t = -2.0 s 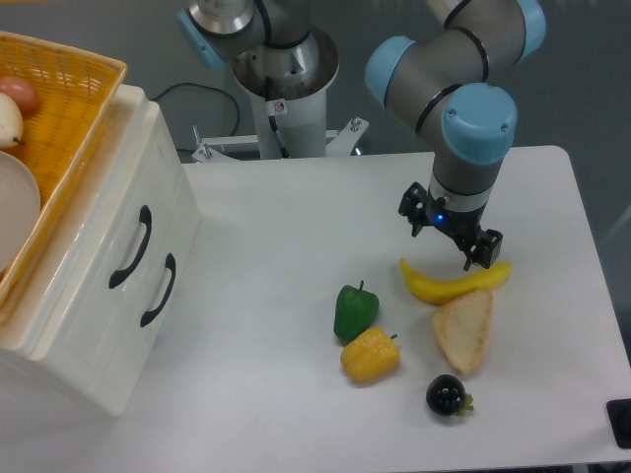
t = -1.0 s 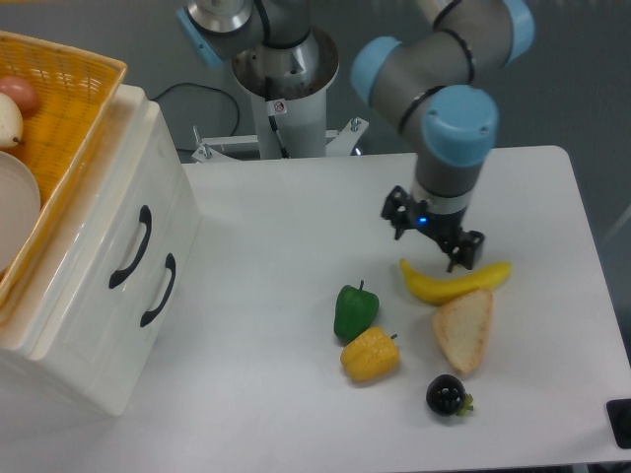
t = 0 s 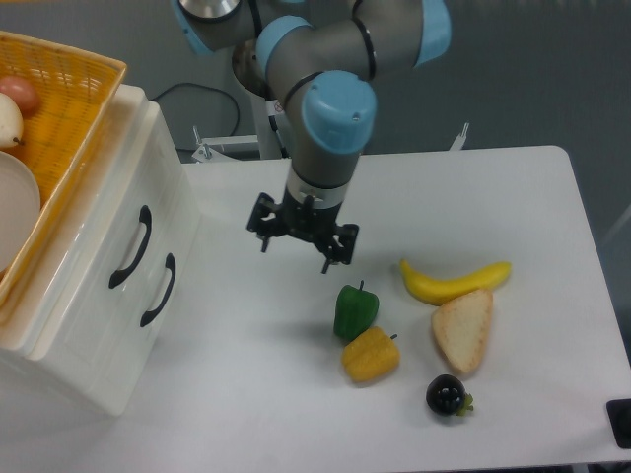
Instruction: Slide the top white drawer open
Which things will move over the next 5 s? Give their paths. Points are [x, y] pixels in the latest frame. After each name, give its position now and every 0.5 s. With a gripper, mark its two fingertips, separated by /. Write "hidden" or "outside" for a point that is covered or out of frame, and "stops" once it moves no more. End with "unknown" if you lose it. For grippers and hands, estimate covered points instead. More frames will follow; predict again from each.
gripper: [324, 269]/[269, 249] [276, 259]/[220, 240] [244, 257]/[186, 237] [209, 254]/[150, 233] [193, 253]/[135, 231] [193, 256]/[134, 234] [190, 260]/[132, 237] [188, 264]/[130, 241] [188, 266]/[132, 244] [183, 265]/[134, 246] [177, 264]/[132, 246]

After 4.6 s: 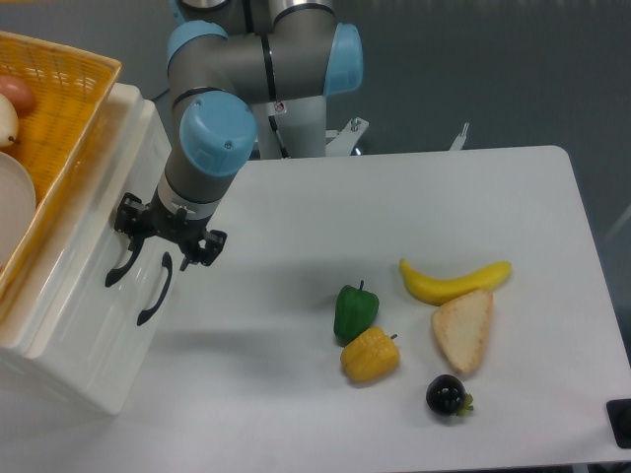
top white drawer: [101, 241] [103, 242] [105, 242] [108, 243] [110, 244] [112, 245] [115, 245] [118, 246] [124, 249] [129, 250] [134, 252]
gripper: [182, 265]/[134, 246] [176, 264]/[132, 246] [170, 263]/[137, 249] [166, 262]/[140, 251] [162, 260]/[145, 253] [160, 257]/[149, 253] [163, 257]/[153, 253] [168, 258]/[157, 254] [176, 261]/[165, 257] [184, 263]/[174, 259] [198, 265]/[188, 262]

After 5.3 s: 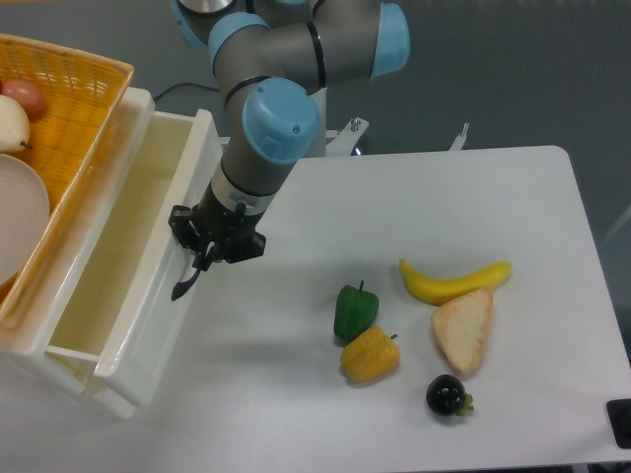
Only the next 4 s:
top white drawer: [137, 253] [144, 256] [150, 258] [156, 260] [161, 261] [159, 260] stops
gripper: [205, 266]/[194, 263] [227, 270]/[217, 267] [242, 278]/[232, 275] [252, 278]/[242, 275] [265, 278]/[255, 275] [275, 283]/[248, 274] [286, 284]/[245, 270] [299, 285]/[251, 269] [355, 293]/[294, 272]

